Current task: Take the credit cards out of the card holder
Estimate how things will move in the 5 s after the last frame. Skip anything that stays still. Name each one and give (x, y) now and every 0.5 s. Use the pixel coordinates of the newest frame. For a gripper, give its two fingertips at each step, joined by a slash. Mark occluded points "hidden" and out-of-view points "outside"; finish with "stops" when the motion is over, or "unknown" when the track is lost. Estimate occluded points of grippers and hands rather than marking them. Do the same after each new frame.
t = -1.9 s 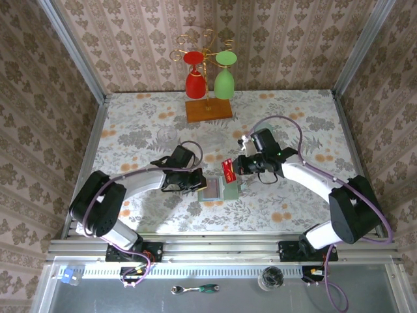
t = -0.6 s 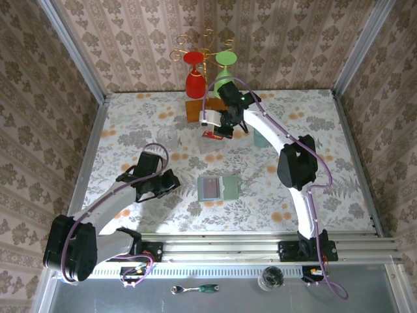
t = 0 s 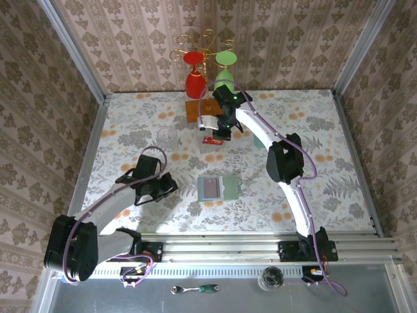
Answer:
clear plastic tray: (211, 142) (211, 142) (210, 142) (210, 143) (211, 144) (208, 144) (208, 144) (208, 145) (210, 146) (213, 149) (213, 151)
robot's right gripper: (214, 137)/(214, 137) (215, 140)/(215, 140) (210, 134)/(210, 134) (211, 138)/(211, 138) (215, 144)/(215, 144) (208, 136)/(208, 136) (206, 132)/(206, 132) (211, 136)/(211, 136) (215, 140)/(215, 140) (218, 142)/(218, 142) (217, 145)/(217, 145)

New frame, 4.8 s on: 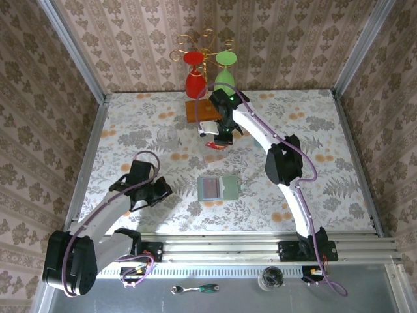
red VIP card: (216, 145) (215, 145) (213, 146) (213, 148) (213, 151) (215, 151) (217, 152) (219, 153) stops
robot's left gripper: (171, 192)/(171, 192) (171, 193)/(171, 193) (171, 193)/(171, 193) (171, 193)/(171, 193) (171, 195)/(171, 195) (171, 198)/(171, 198) (172, 201)/(172, 200) (173, 200)/(173, 200) (173, 200)/(173, 200) (174, 199)/(174, 199) (176, 197)/(176, 197)
robot's right gripper: (218, 144)/(218, 144) (216, 144)/(216, 144) (216, 143)/(216, 143) (215, 145)/(215, 145) (215, 149)/(215, 149) (217, 148)/(217, 148) (221, 150)/(221, 150) (223, 152)/(223, 150) (224, 143)/(224, 142) (223, 146)/(223, 146) (221, 142)/(221, 141)

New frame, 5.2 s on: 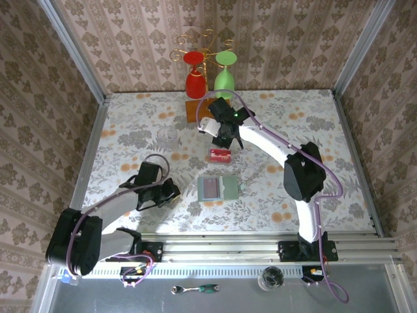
robot's left gripper: (179, 194)/(180, 193) (199, 185)/(199, 185) (202, 183)/(202, 183) (201, 182)/(201, 182) (201, 182)/(201, 182) (202, 185)/(202, 185) (200, 188)/(200, 188) (198, 188)/(198, 188) stops
robot's right gripper: (219, 141)/(220, 139) (221, 159)/(229, 157) (218, 160)/(229, 159) (218, 158)/(229, 158) (219, 158)/(229, 158) (217, 178)/(226, 179) (208, 183)/(217, 184) (206, 186)/(215, 187) (203, 187)/(212, 189) (206, 188)/(214, 189) (210, 189)/(218, 190)

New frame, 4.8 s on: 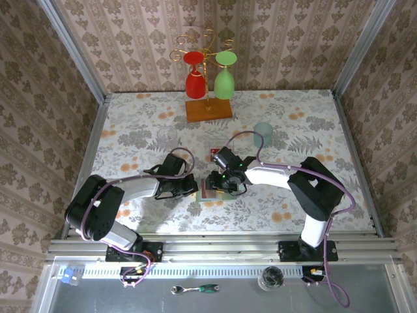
robot's left gripper: (197, 190)/(197, 190) (197, 186)/(198, 185) (205, 186)/(209, 184) (208, 187)/(211, 185) (214, 181)/(216, 179) (224, 181)/(227, 179) (226, 177)/(230, 175) (207, 180)/(210, 178) (202, 182)/(203, 181) (202, 186)/(202, 186) (202, 186)/(202, 186)
robot's right gripper: (208, 188)/(217, 189) (211, 188)/(219, 190) (214, 188)/(220, 190) (216, 189)/(220, 190) (222, 180)/(226, 182) (231, 180)/(236, 182) (232, 182)/(237, 184) (217, 186)/(223, 188) (211, 186)/(216, 187) stops

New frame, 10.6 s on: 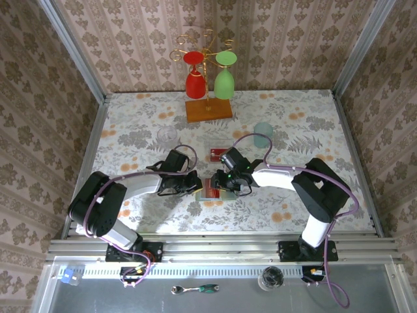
red VIP card: (212, 188) (212, 188) (212, 188) (212, 188) (212, 188) (211, 188) (215, 187) (219, 185) (222, 179) (226, 170) (224, 153)
robot's left gripper: (202, 187)/(202, 187) (206, 185)/(206, 185) (205, 188)/(205, 188) (203, 189)/(204, 189) (204, 189)/(204, 189) (204, 189)/(204, 189) (203, 189)/(204, 189) (203, 189)/(203, 189) (205, 183)/(206, 182) (202, 180)/(203, 180) (198, 178)/(198, 178)
robot's right gripper: (212, 185)/(218, 187) (213, 182)/(218, 184) (214, 185)/(220, 187) (215, 186)/(220, 187) (214, 186)/(218, 187) (214, 185)/(217, 186) (218, 186)/(219, 187) (225, 183)/(225, 183) (225, 174)/(225, 174) (228, 165)/(228, 165) (225, 148)/(225, 148)

